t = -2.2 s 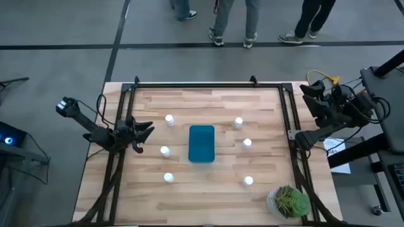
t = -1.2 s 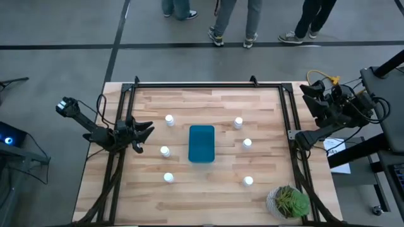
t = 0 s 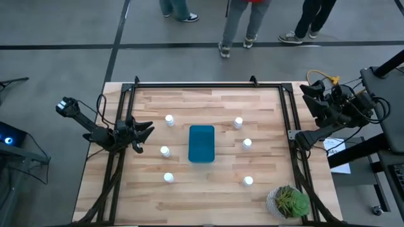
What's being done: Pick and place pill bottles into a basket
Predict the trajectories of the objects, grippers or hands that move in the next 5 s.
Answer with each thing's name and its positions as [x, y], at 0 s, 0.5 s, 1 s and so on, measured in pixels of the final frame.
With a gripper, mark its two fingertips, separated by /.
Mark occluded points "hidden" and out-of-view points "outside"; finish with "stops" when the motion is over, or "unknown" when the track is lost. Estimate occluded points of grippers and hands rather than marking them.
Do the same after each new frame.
robot's left gripper: [153, 125]/[155, 129] [153, 125]/[155, 129] [153, 125]/[155, 129] [153, 125]/[155, 129] [153, 125]/[155, 129] [153, 125]/[155, 129] [148, 119]/[148, 121] [148, 119]/[147, 120] [148, 117]/[146, 117] [132, 102]/[129, 105] [130, 97]/[128, 103]
robot's right gripper: [302, 96]/[299, 86] [302, 96]/[299, 86] [302, 96]/[299, 86] [302, 96]/[299, 86] [302, 96]/[299, 86] [302, 96]/[299, 86] [308, 91]/[303, 83] [317, 85]/[310, 78] [312, 80]/[308, 75] [315, 72]/[310, 66] [309, 65]/[309, 55]

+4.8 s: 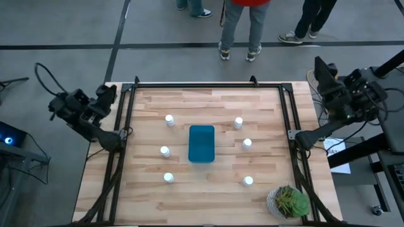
robot's left gripper: [124, 95]/[122, 100] [142, 100]/[143, 107] [154, 104]/[157, 112] [152, 101]/[157, 115] [160, 117]/[162, 131] stops
robot's right gripper: [318, 65]/[315, 57] [306, 66]/[306, 54] [293, 75]/[296, 62] [267, 84]/[271, 69] [242, 111]/[245, 97] [243, 122]/[246, 109] [242, 123]/[243, 111] [245, 132]/[245, 121] [244, 145]/[244, 135] [244, 150]/[245, 140] [239, 138]/[241, 130]

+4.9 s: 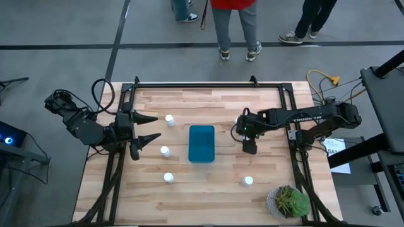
white pill bottle: [238, 123] [238, 123] [238, 123] [238, 123] [238, 123] [238, 123] [238, 123] [236, 121] [230, 113] [223, 103] [216, 105]
robot's left gripper: [158, 119]/[161, 133] [158, 119]/[161, 133] [158, 119]/[161, 133] [160, 121]/[163, 135] [160, 121]/[162, 134] [159, 120]/[162, 133] [159, 118]/[163, 132] [162, 120]/[167, 133] [168, 122]/[173, 135] [156, 106]/[162, 117] [157, 99]/[165, 108]
robot's right gripper: [241, 142]/[243, 133] [237, 127]/[239, 118] [234, 124]/[236, 116] [237, 125]/[239, 117] [235, 125]/[237, 117] [236, 127]/[238, 120] [236, 126]/[237, 121] [234, 124]/[236, 120] [227, 114]/[229, 109] [221, 103]/[223, 98] [215, 105]/[217, 100]

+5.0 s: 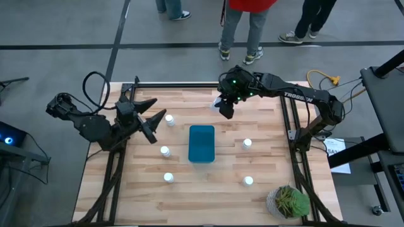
white pill bottle: [216, 105] [210, 115] [207, 123] [206, 131] [206, 134] [207, 134] [209, 134] hidden hidden hidden hidden
robot's right gripper: [215, 105]/[217, 100] [210, 117]/[211, 112] [208, 122]/[208, 117] [204, 132]/[204, 127] [204, 134]/[204, 129] [206, 135]/[206, 129] [206, 135]/[207, 129] [207, 135]/[208, 129] [207, 134]/[207, 126] [203, 131]/[204, 121] [204, 122]/[205, 112]

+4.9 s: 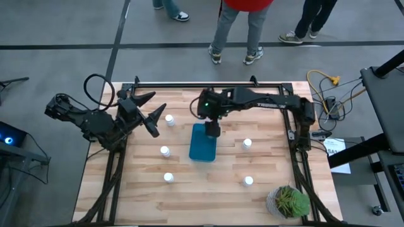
robot's right gripper: [204, 125]/[205, 115] [217, 122]/[218, 111] [232, 135]/[232, 124] [245, 142]/[245, 131] [246, 145]/[247, 135] [247, 146]/[247, 137] [247, 144]/[247, 135] [246, 146]/[247, 137] [245, 149]/[245, 141] stops

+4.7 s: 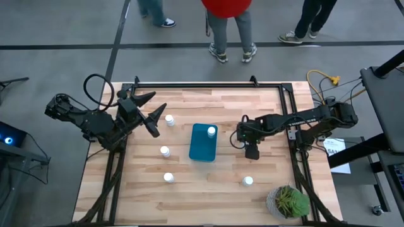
white pill bottle: [247, 144] [244, 139] [241, 133] [236, 129] [221, 131] [209, 136] [204, 141] [205, 143] stops
robot's right gripper: [245, 148]/[245, 142] [243, 145]/[244, 140] [237, 136]/[238, 130] [237, 130]/[237, 124] [220, 131]/[220, 124] [212, 138]/[211, 131] [207, 141]/[206, 135] [208, 145]/[207, 140] stops

